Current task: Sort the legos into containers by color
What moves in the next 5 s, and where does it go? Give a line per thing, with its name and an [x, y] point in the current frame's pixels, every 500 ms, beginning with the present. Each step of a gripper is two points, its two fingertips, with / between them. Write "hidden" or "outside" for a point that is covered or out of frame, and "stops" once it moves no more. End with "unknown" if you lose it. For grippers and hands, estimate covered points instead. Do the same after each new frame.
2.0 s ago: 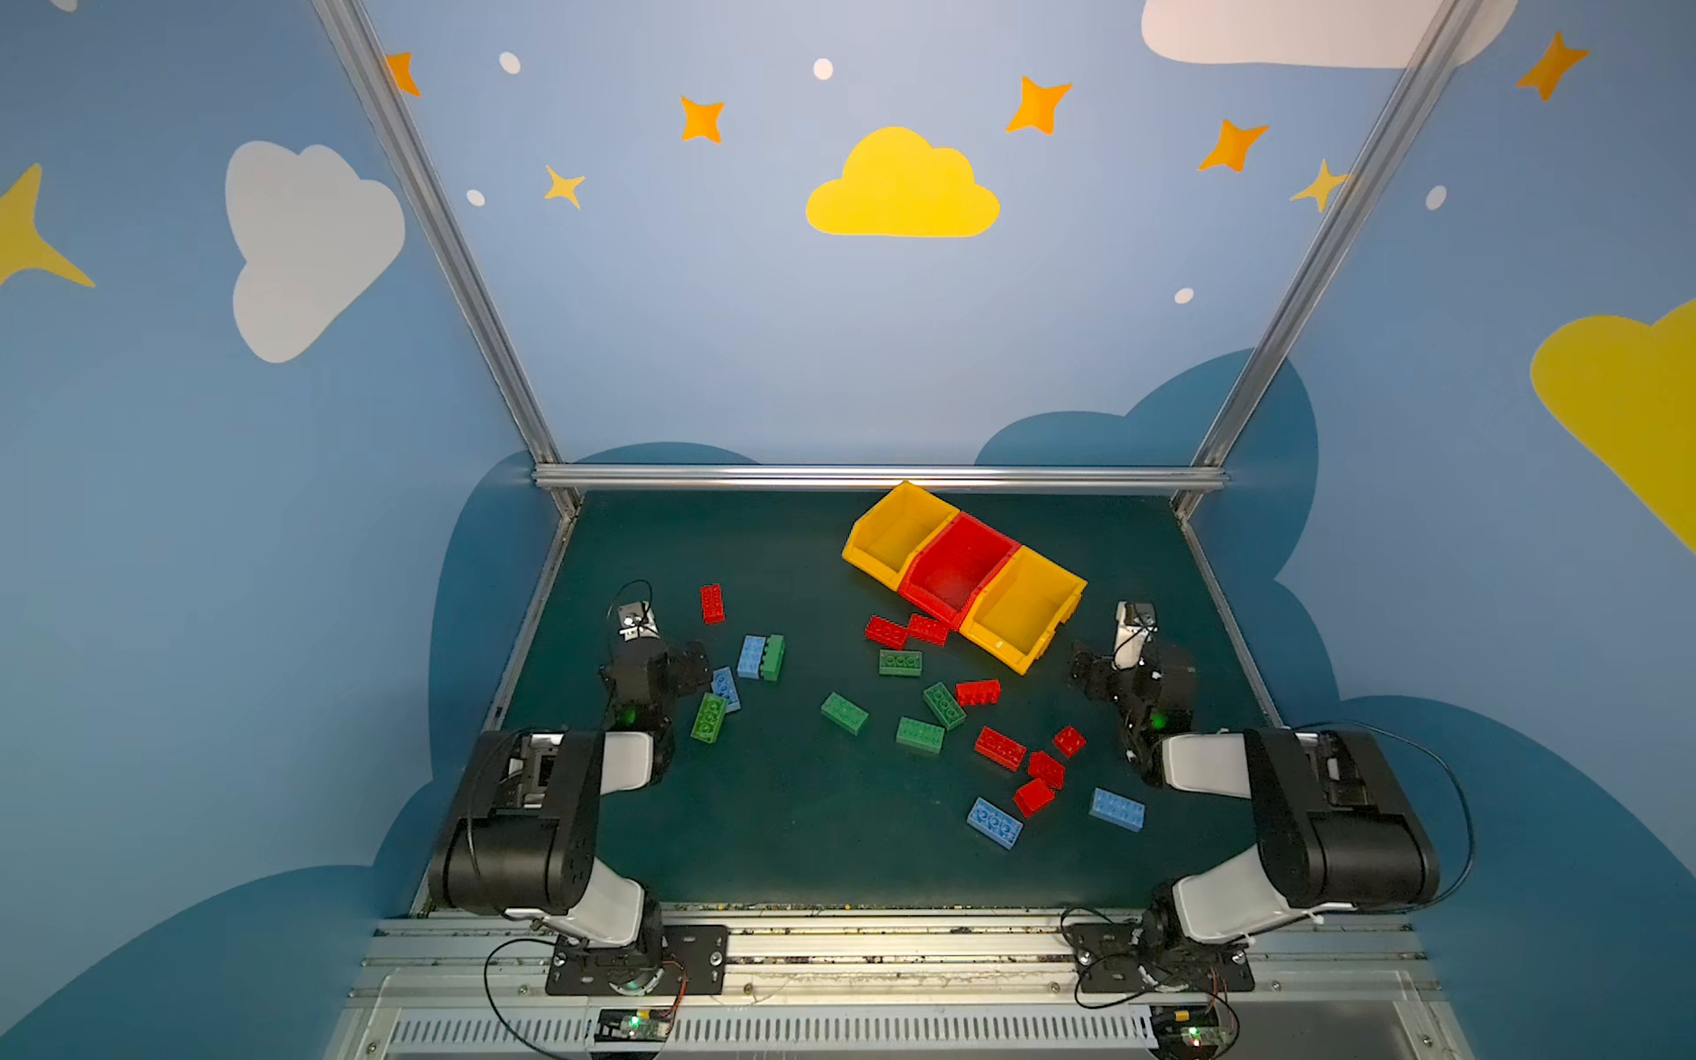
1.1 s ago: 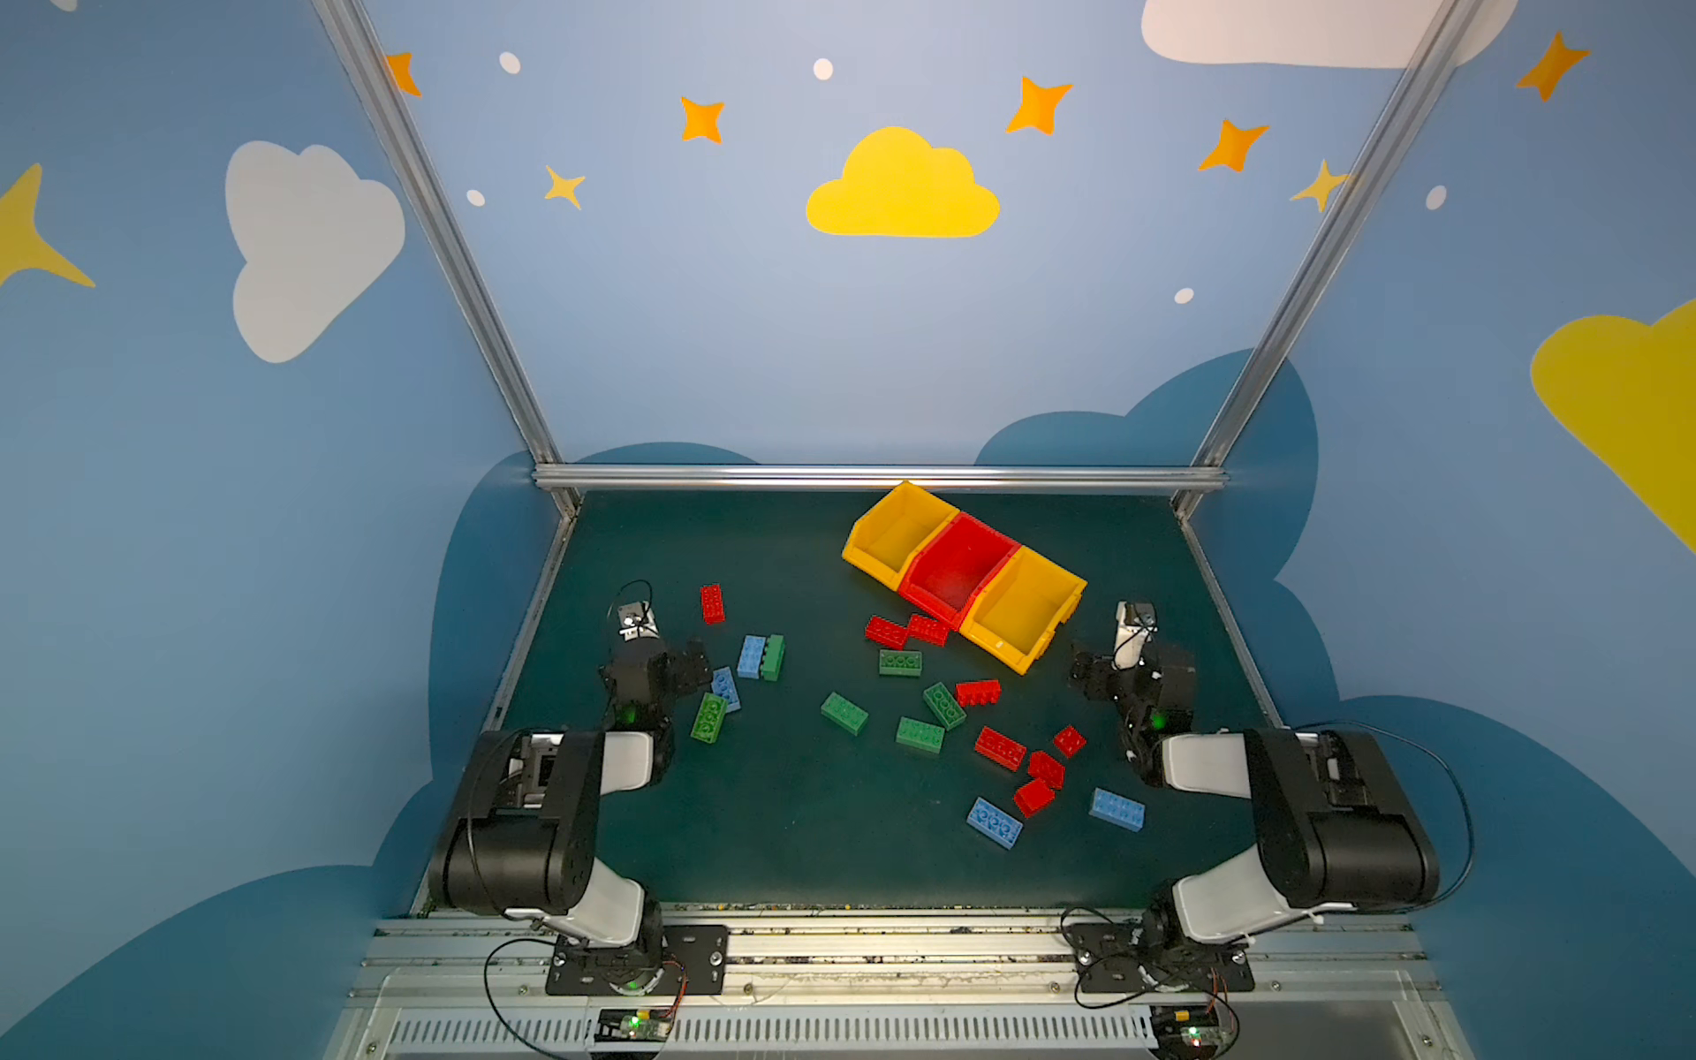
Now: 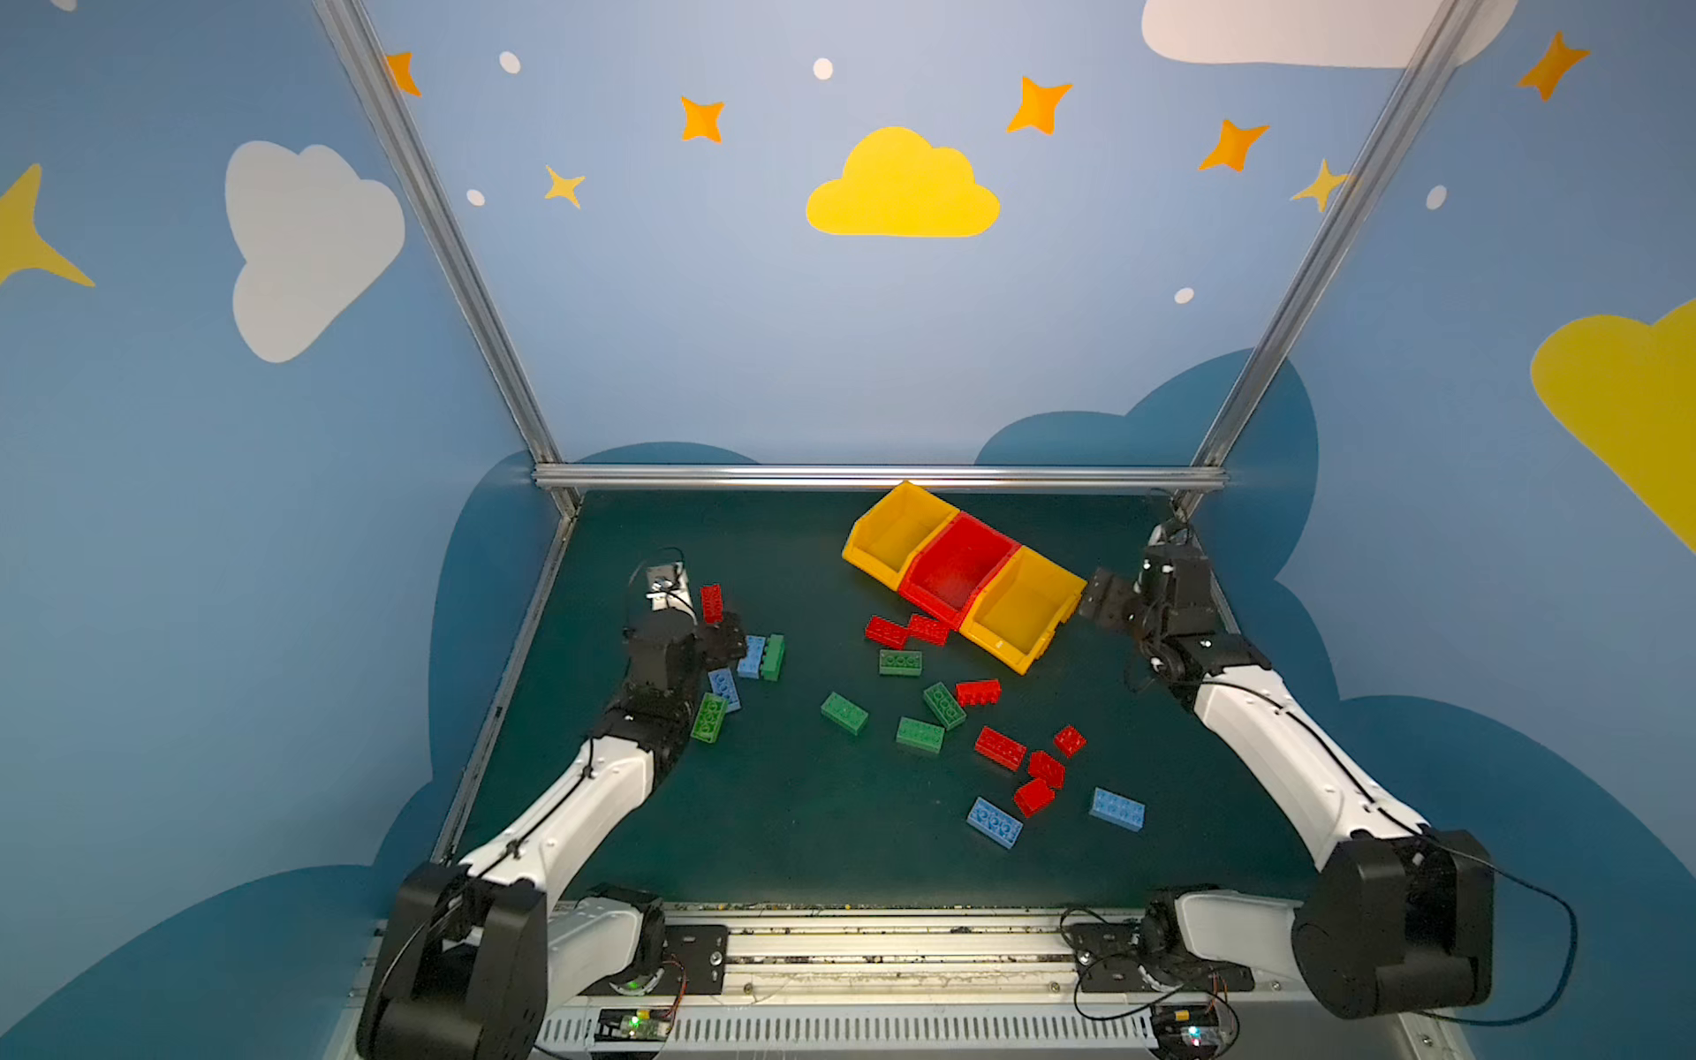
robot's left gripper: [661, 607]/[730, 604] [738, 675]/[802, 692] [739, 686]/[804, 702] [740, 688]/[804, 704] [741, 689]/[805, 705] [741, 690]/[805, 706] [774, 670]/[836, 689] [885, 660]/[942, 695] [874, 663]/[932, 699] [799, 704]/[861, 735] [757, 718]/[820, 742]
robot's right gripper: [1099, 579]/[1162, 597] [1005, 691]/[1064, 699] [960, 681]/[1015, 681] [952, 689]/[1004, 686] [957, 689]/[998, 686] [966, 696]/[1001, 693] [977, 608]/[1014, 605] [1011, 594]/[1046, 595] [1001, 592]/[1054, 593] [916, 624]/[974, 635] [908, 611]/[961, 630]

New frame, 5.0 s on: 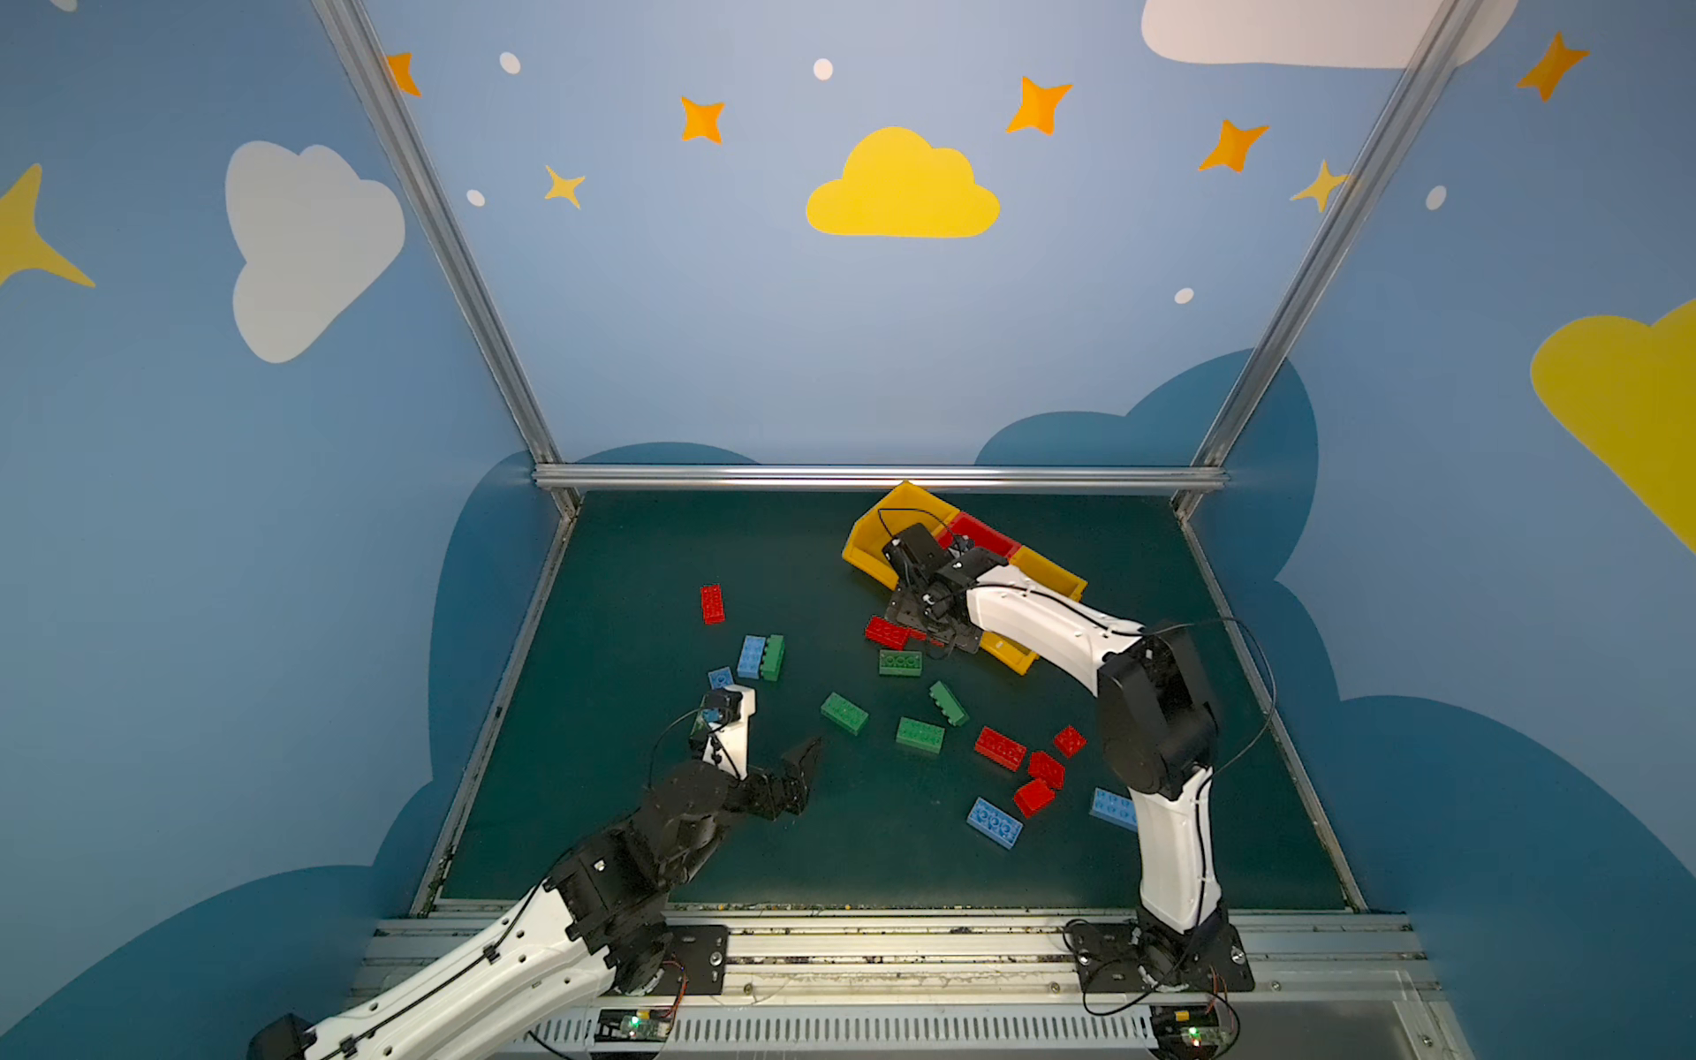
robot's left gripper: [756, 718]/[819, 742] [756, 721]/[820, 744] [756, 719]/[821, 741] [760, 719]/[824, 740] [767, 707]/[832, 729] [802, 693]/[866, 716] [846, 674]/[908, 700] [834, 678]/[897, 705] [772, 717]/[835, 737] [743, 729]/[809, 744] [748, 733]/[813, 748]
robot's right gripper: [907, 610]/[960, 630] [905, 620]/[956, 639] [911, 616]/[958, 633] [918, 623]/[949, 633] [917, 644]/[951, 652] [981, 595]/[1016, 606] [1021, 593]/[1054, 606] [1015, 579]/[1063, 596] [912, 620]/[962, 625] [861, 625]/[908, 619] [863, 641]/[893, 635]

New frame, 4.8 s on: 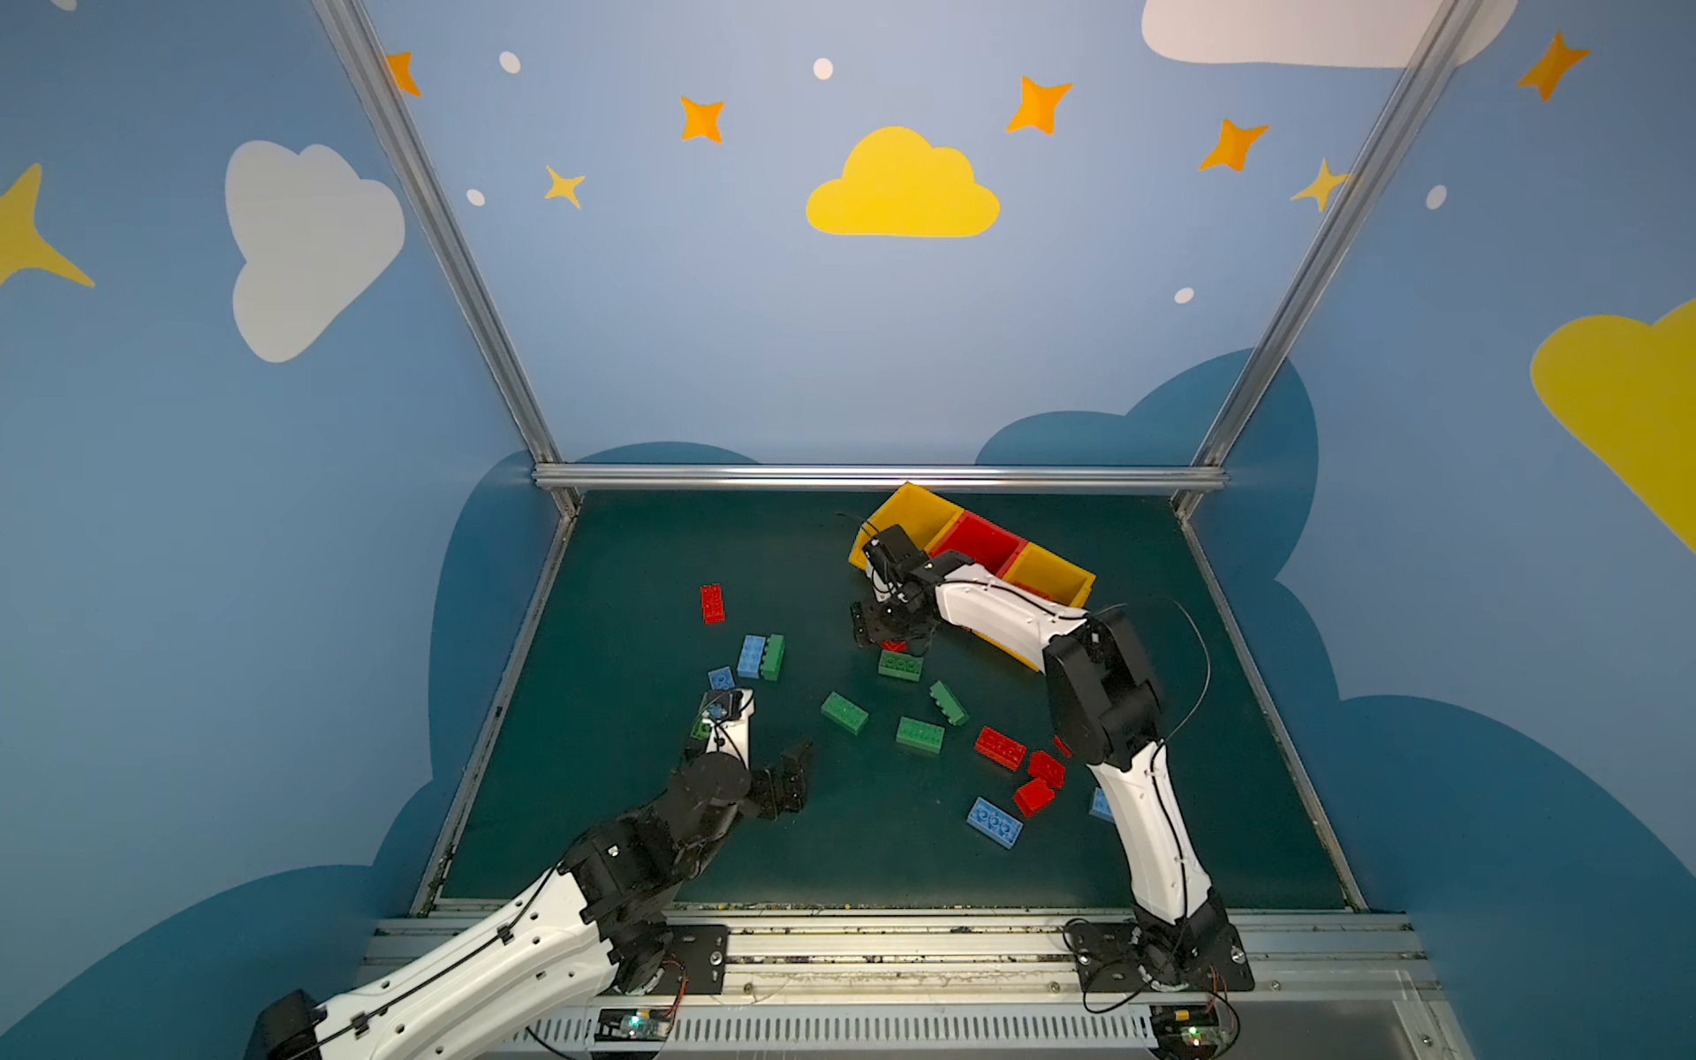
red lego brick: [890, 639] [899, 635] [904, 633] hidden hidden hidden hidden [1039, 599] stops
robot's left gripper: [746, 733]/[812, 748] [749, 731]/[814, 746] [770, 715]/[835, 733] [807, 699]/[871, 718] [810, 692]/[875, 709] [792, 705]/[857, 721] [762, 728]/[824, 740] stops
robot's right gripper: [857, 635]/[898, 628] [873, 637]/[888, 633] [949, 580]/[965, 580] [1028, 579]/[1045, 583] [1021, 571]/[1058, 583] [991, 586]/[1031, 594] [933, 658]/[973, 656] [970, 717]/[1016, 713] [966, 738]/[1010, 731] [968, 761]/[1002, 754] [977, 750]/[994, 746]

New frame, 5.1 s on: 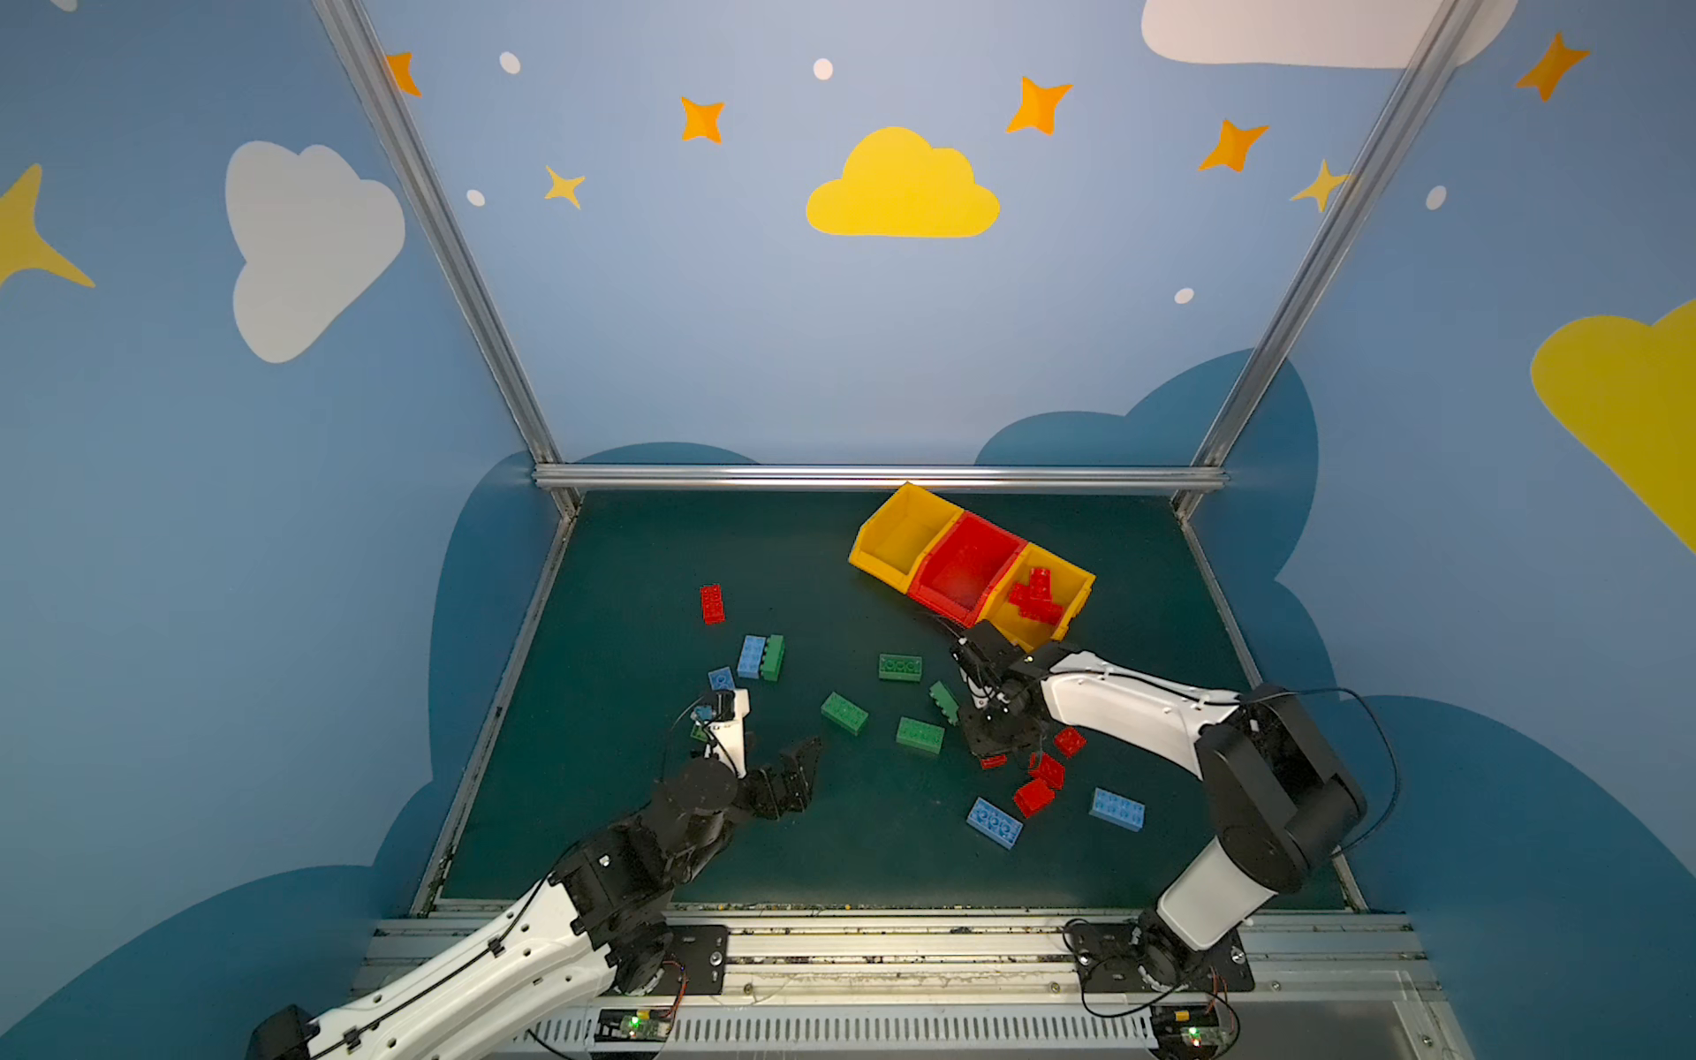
red lego brick: [991, 750] [1023, 644] [1042, 596] [1040, 598] [1020, 616] stops
small square red lego brick: [1068, 742] [1068, 742] [1068, 742] [1068, 742] [1068, 742] [1068, 742] [1068, 742] hidden [1068, 742] hidden [1044, 591]
robot's left gripper: [758, 732]/[820, 744] [771, 714]/[836, 730] [774, 698]/[841, 713] [771, 695]/[837, 709] [760, 699]/[826, 711] [760, 709]/[824, 722] [787, 716]/[847, 733] [780, 721]/[840, 738] [783, 726]/[843, 743] [815, 698]/[877, 715] [817, 690]/[880, 708]
robot's right gripper: [977, 745]/[994, 741] [1015, 605]/[1032, 606] [1041, 581]/[1057, 584] [1031, 585]/[1055, 588] [1008, 602]/[1042, 606] [1033, 615]/[1079, 621] [1049, 735]/[1098, 751] [1048, 728]/[1084, 747] [1057, 728]/[1073, 736] [1058, 590]/[1074, 598] [1030, 569]/[1066, 584]

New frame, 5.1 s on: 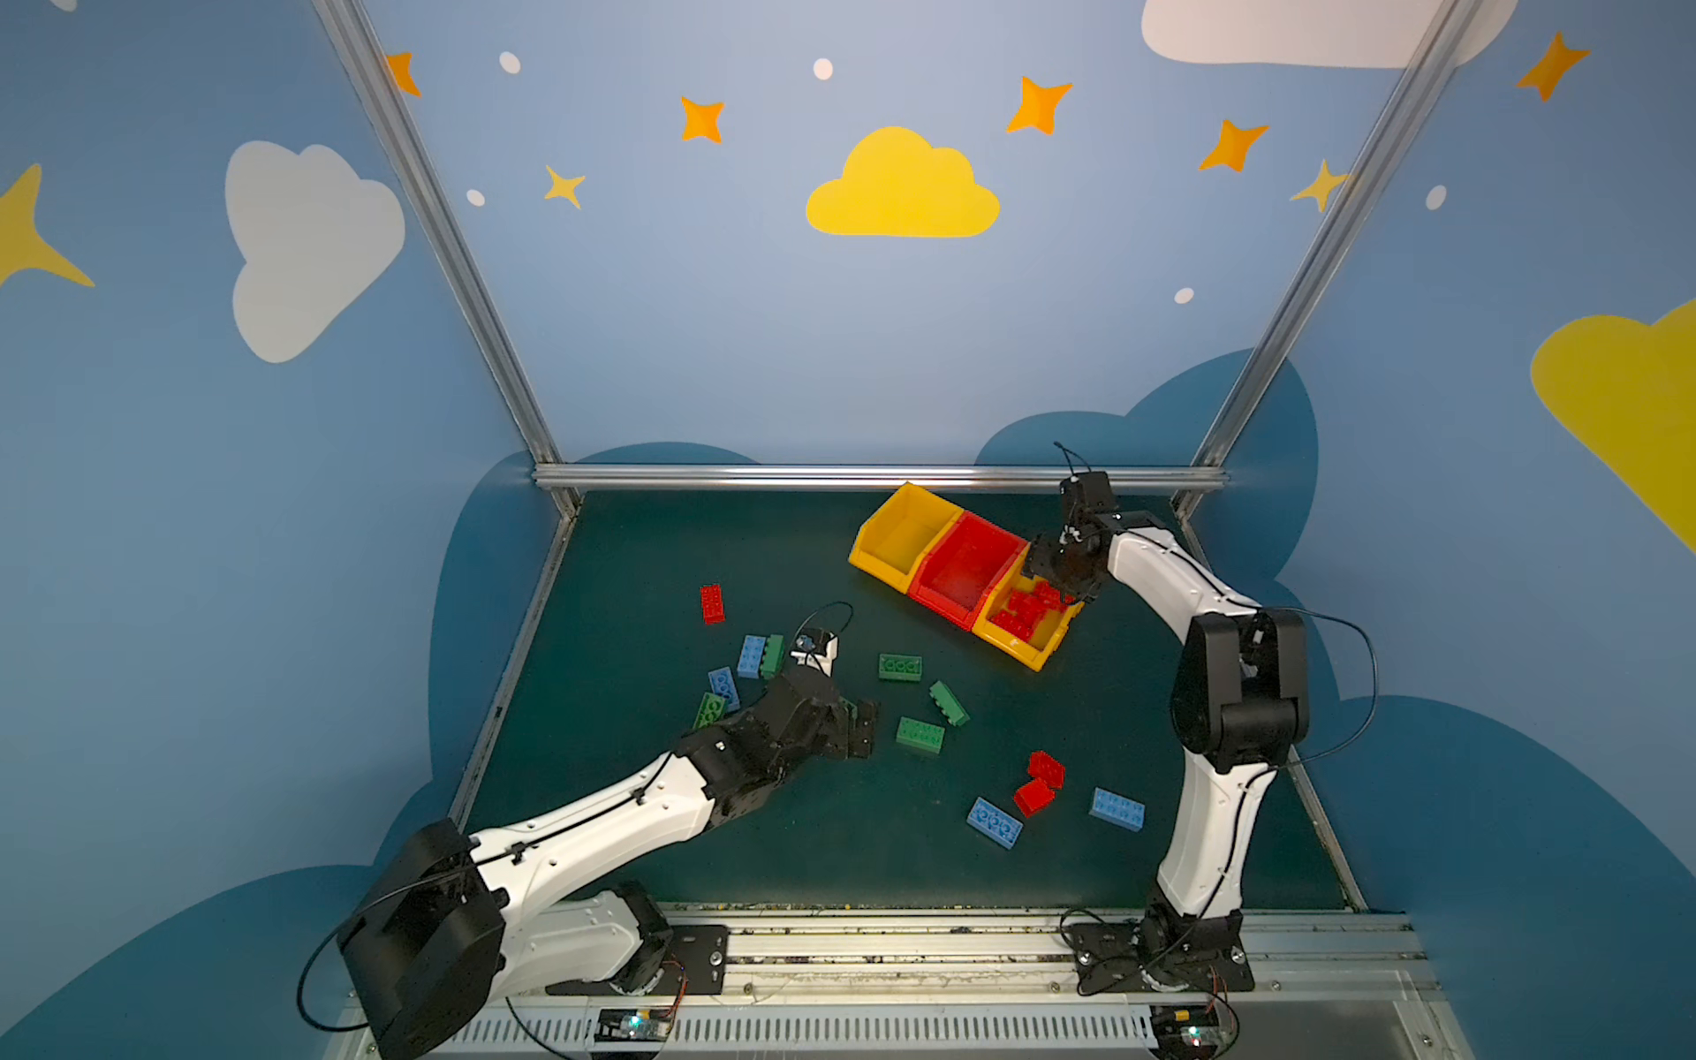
red lego brick: [1047, 768] [1047, 768] [1047, 768] [1047, 768] hidden hidden [1039, 723] hidden [1028, 586] stops
robot's left gripper: [814, 690]/[878, 707] [795, 712]/[858, 729] [784, 744]/[844, 756] [783, 747]/[842, 758] [785, 749]/[845, 761] [782, 744]/[842, 756] [777, 742]/[837, 754] [780, 722]/[844, 735] [776, 707]/[841, 717] [774, 726]/[835, 738] [807, 759]/[864, 774]
robot's right gripper: [1027, 569]/[1065, 585] [1026, 618]/[1069, 632] [1008, 722]/[1053, 730] [1011, 743]/[1057, 751] [1025, 765]/[1064, 774] [1028, 765]/[1059, 772] [1017, 717]/[1048, 723] [1027, 587]/[1056, 595] [1013, 562]/[1055, 573] [1000, 661]/[1047, 667] [1020, 771]/[1070, 780]

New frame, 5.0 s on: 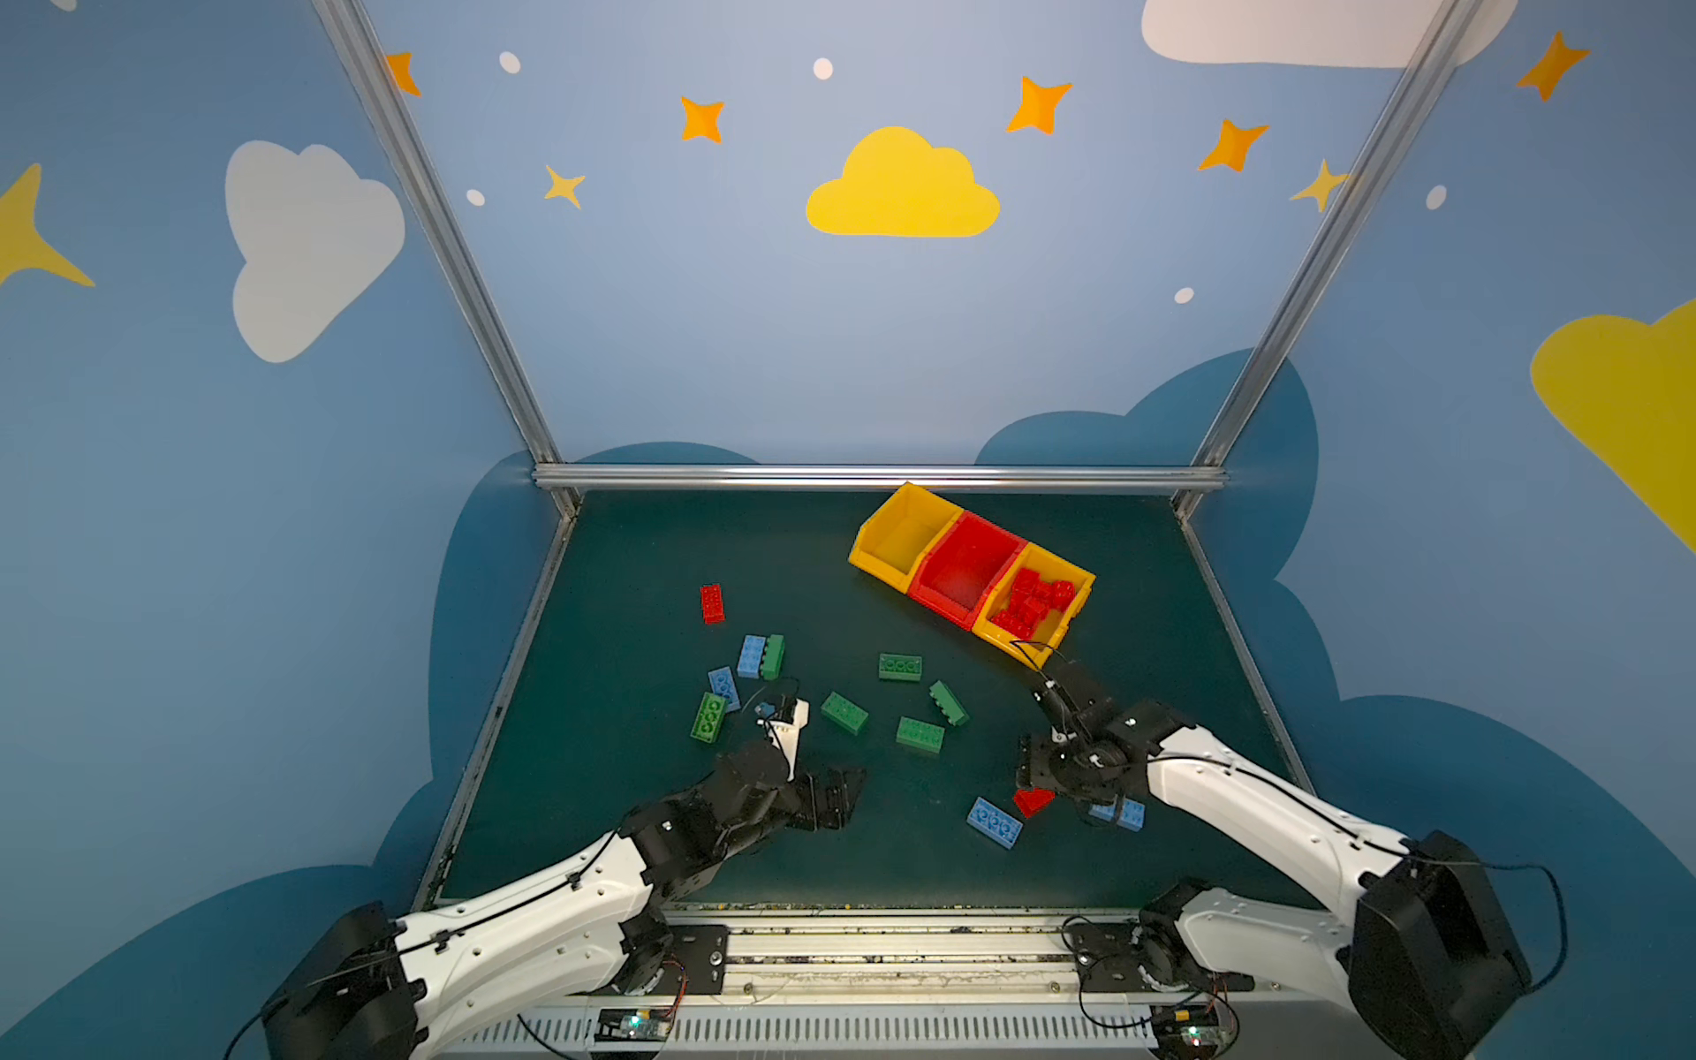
red lego brick: [1034, 798] [1034, 798] [1034, 798] [1039, 800] hidden hidden hidden [1044, 594] [1044, 594] hidden [1044, 594]
green lego brick: [949, 702] [949, 702] [949, 702] [949, 702] [949, 702] [949, 702] [949, 702] [949, 702] [954, 708] [957, 657] [978, 564]
robot's left gripper: [809, 761]/[866, 777] [823, 758]/[880, 777] [815, 756]/[874, 777] [808, 750]/[868, 770] [791, 731]/[853, 745] [778, 707]/[842, 713] [782, 718]/[844, 723] [761, 751]/[821, 752] [748, 760]/[808, 760] [753, 754]/[815, 756] [762, 721]/[826, 722]
robot's right gripper: [1021, 772]/[1071, 781] [1024, 785]/[1071, 802] [1021, 785]/[1055, 802] [1023, 780]/[1041, 788] [1028, 610]/[1044, 617] [1014, 567]/[1049, 581] [980, 610]/[1025, 619] [935, 697]/[975, 695] [938, 701]/[957, 700] [944, 646]/[959, 645] [968, 552]/[983, 553]

